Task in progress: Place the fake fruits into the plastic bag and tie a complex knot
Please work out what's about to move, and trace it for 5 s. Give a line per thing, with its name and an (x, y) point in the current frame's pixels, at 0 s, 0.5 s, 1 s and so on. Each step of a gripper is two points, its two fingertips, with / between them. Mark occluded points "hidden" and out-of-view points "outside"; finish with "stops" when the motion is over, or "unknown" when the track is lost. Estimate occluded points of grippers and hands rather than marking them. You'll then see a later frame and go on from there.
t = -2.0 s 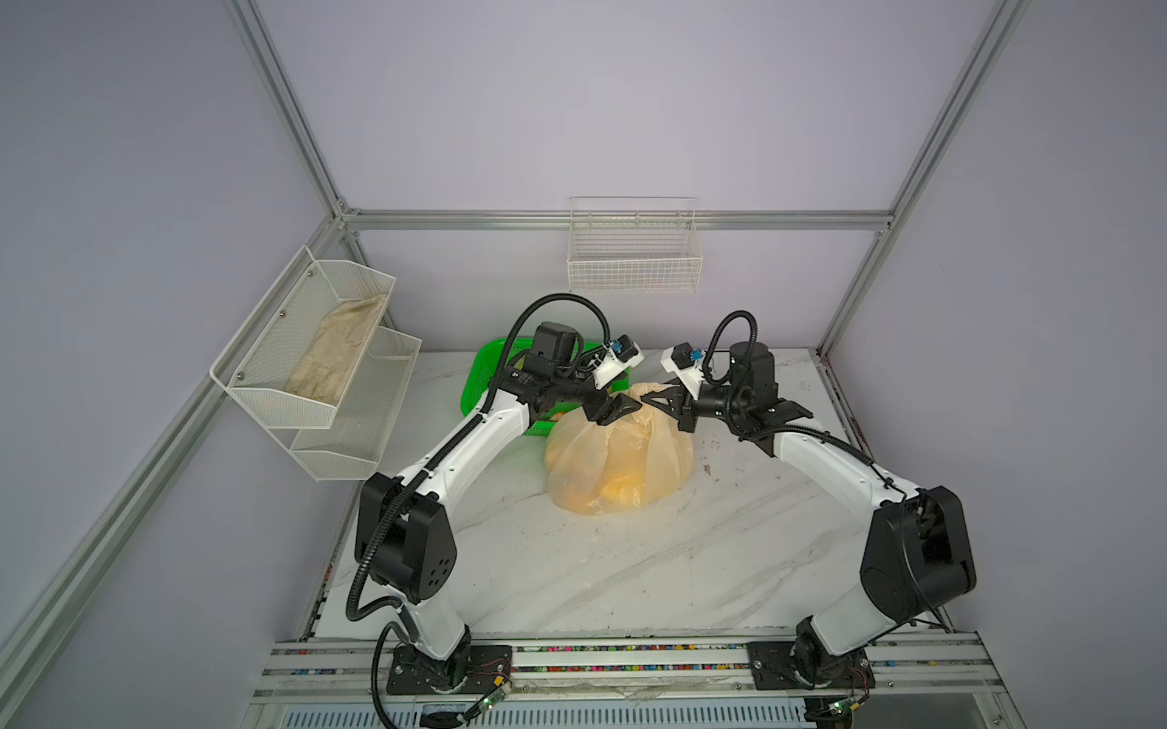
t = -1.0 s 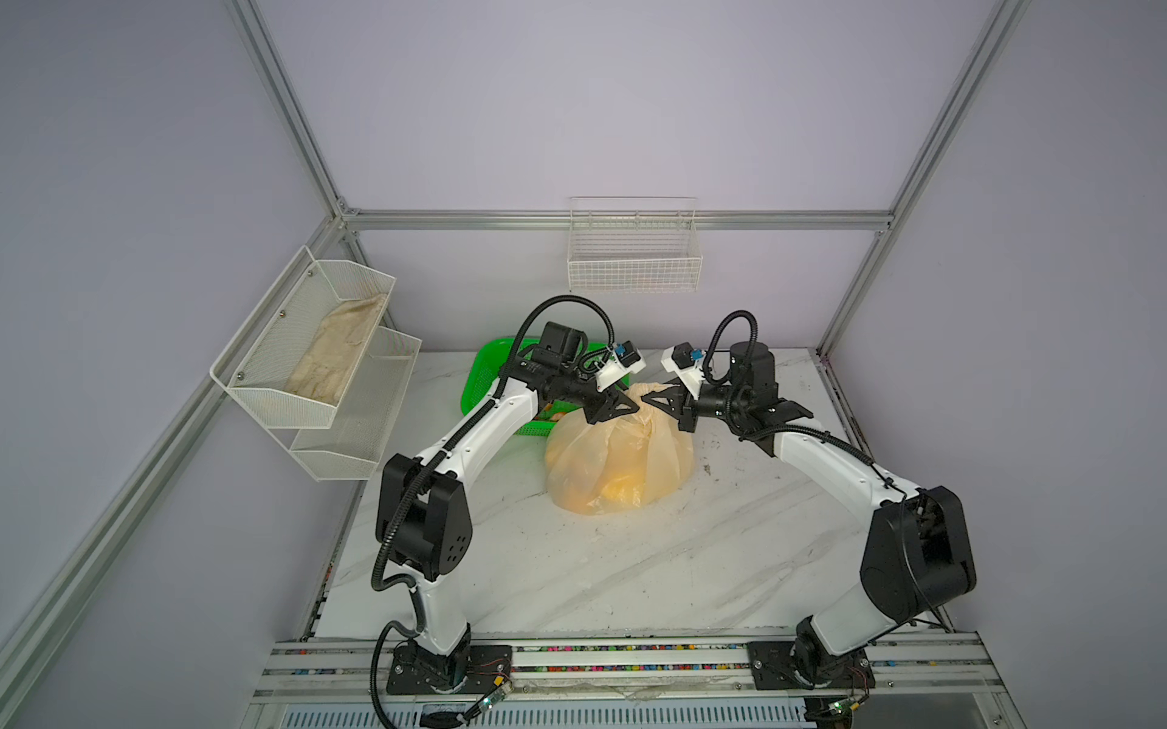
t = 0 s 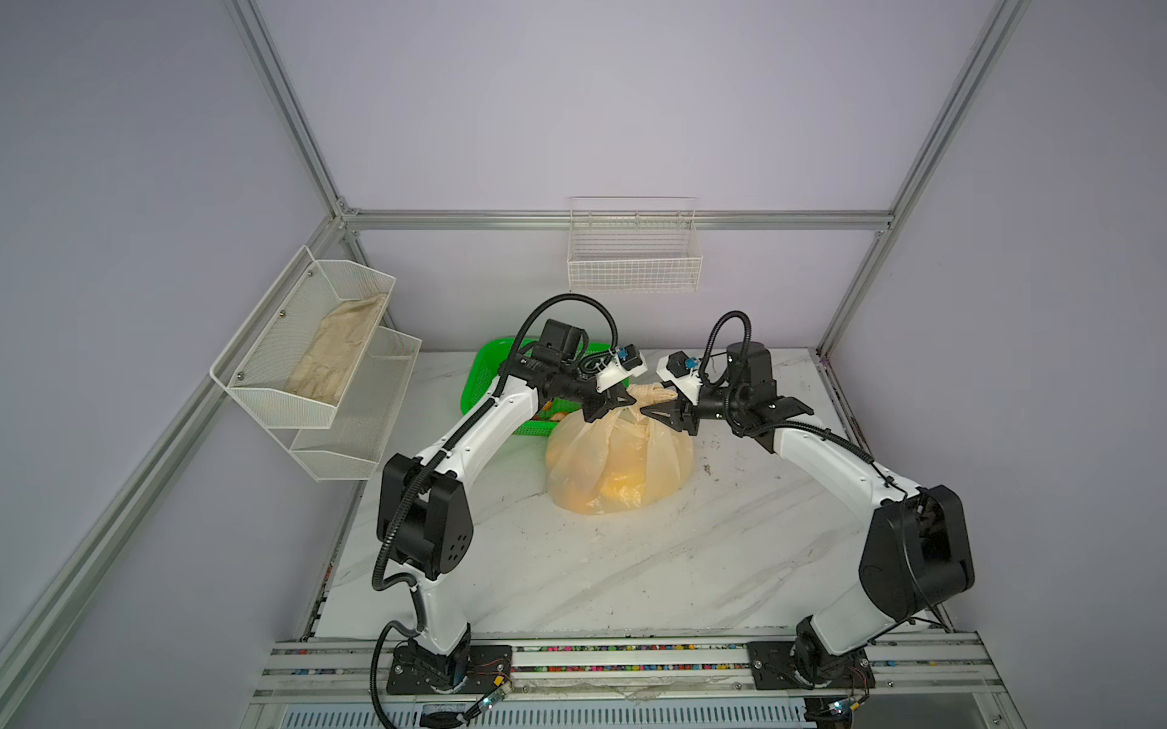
robot's left gripper: (634, 399)/(635, 401) (633, 400)/(634, 401) (633, 401)/(633, 402) (629, 383)/(633, 397) (631, 377)/(634, 397) (632, 393)/(633, 401) (632, 398)/(632, 399) (632, 398)/(632, 400) (632, 398)/(632, 400) (622, 385)/(627, 407) (612, 390)/(618, 412)

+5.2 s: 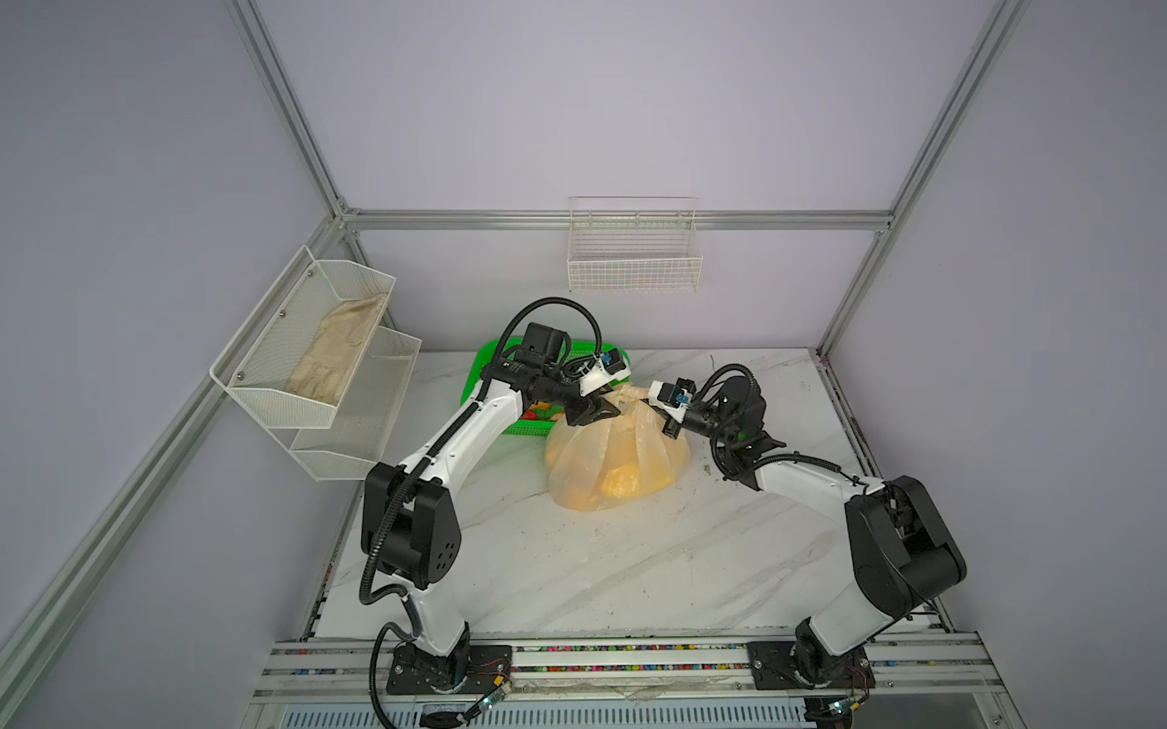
robot's left gripper: (614, 394)/(619, 413) (620, 403)/(621, 404) (619, 406)/(619, 407) (624, 408)/(625, 409) (629, 414)/(637, 425) (587, 403)/(611, 429) (572, 385)/(586, 404) (602, 378)/(608, 397) (608, 395)/(611, 412) (612, 386)/(617, 406) (617, 386)/(621, 400)

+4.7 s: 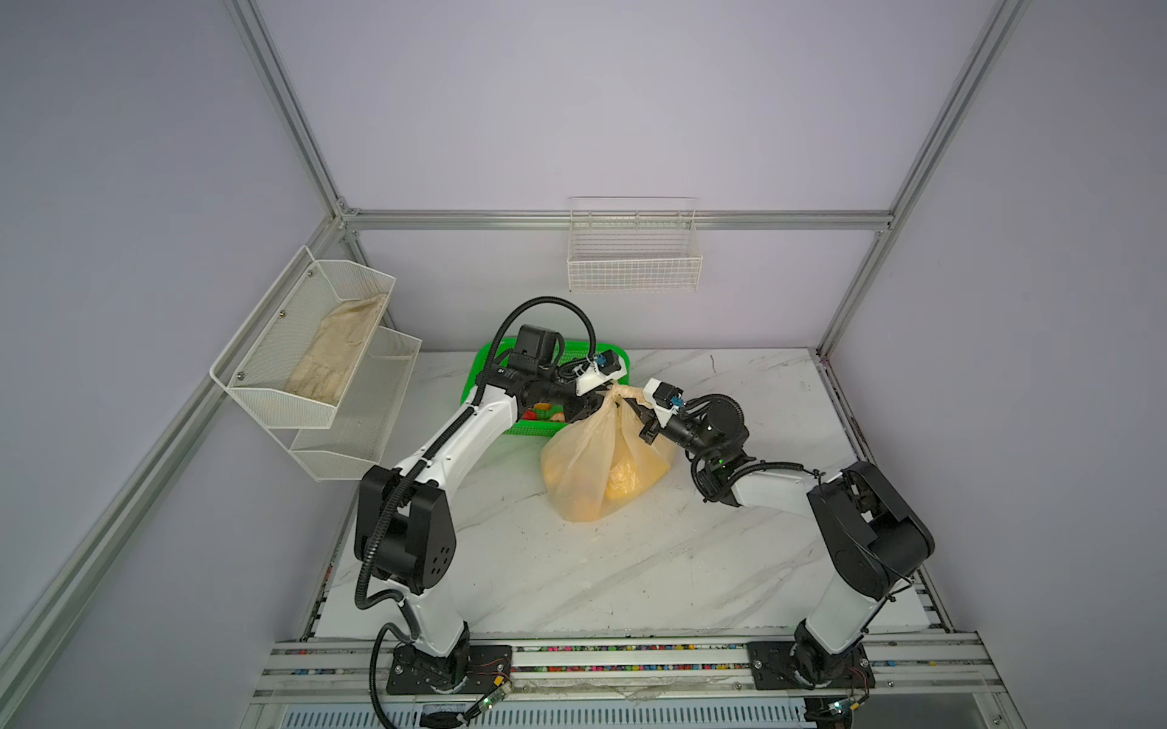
robot's left gripper: (615, 388)/(619, 405) (618, 386)/(620, 395) (616, 389)/(618, 395) (616, 393)/(616, 394) (614, 393)/(614, 394) (613, 395)/(613, 397) (614, 396)/(615, 397) (616, 396)/(616, 398) (610, 393)/(610, 394) (604, 384)/(604, 385) (592, 384)/(592, 385)
robot's right gripper: (619, 391)/(619, 390) (618, 391)/(619, 390) (616, 389)/(617, 388) (616, 389)/(617, 389) (612, 399)/(627, 374) (639, 413)/(660, 381) (642, 410)/(649, 395) (646, 404)/(648, 402) (655, 396)/(656, 395) (663, 411)/(664, 410) (671, 420)/(672, 420)

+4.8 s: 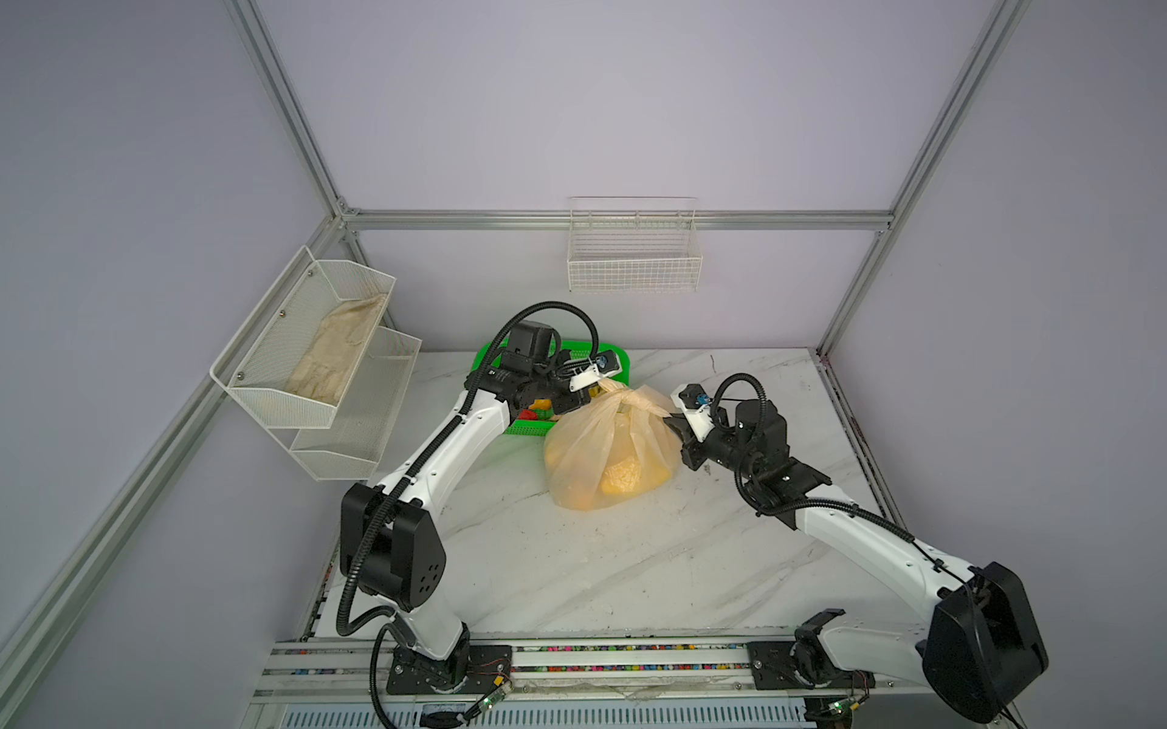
translucent orange plastic bag of fruit: (611, 448) (611, 451) (614, 457) (618, 464) (622, 469) (627, 475) stops
robot's left gripper: (597, 381)/(597, 382) (578, 391)/(579, 392) (561, 408)/(561, 410) (554, 415)/(555, 416) (548, 432)/(549, 433) (549, 433)/(549, 434) (497, 405)/(532, 420) (439, 440)/(489, 436) (443, 454)/(488, 453) stops
robot's right gripper: (667, 418)/(668, 417) (673, 429)/(674, 429) (688, 451)/(688, 450) (715, 453)/(715, 453) (714, 475)/(715, 475) (723, 477)/(724, 477) (734, 426)/(769, 430) (751, 412)/(799, 422) (751, 430)/(797, 438) (743, 420)/(787, 426) (748, 416)/(791, 424)

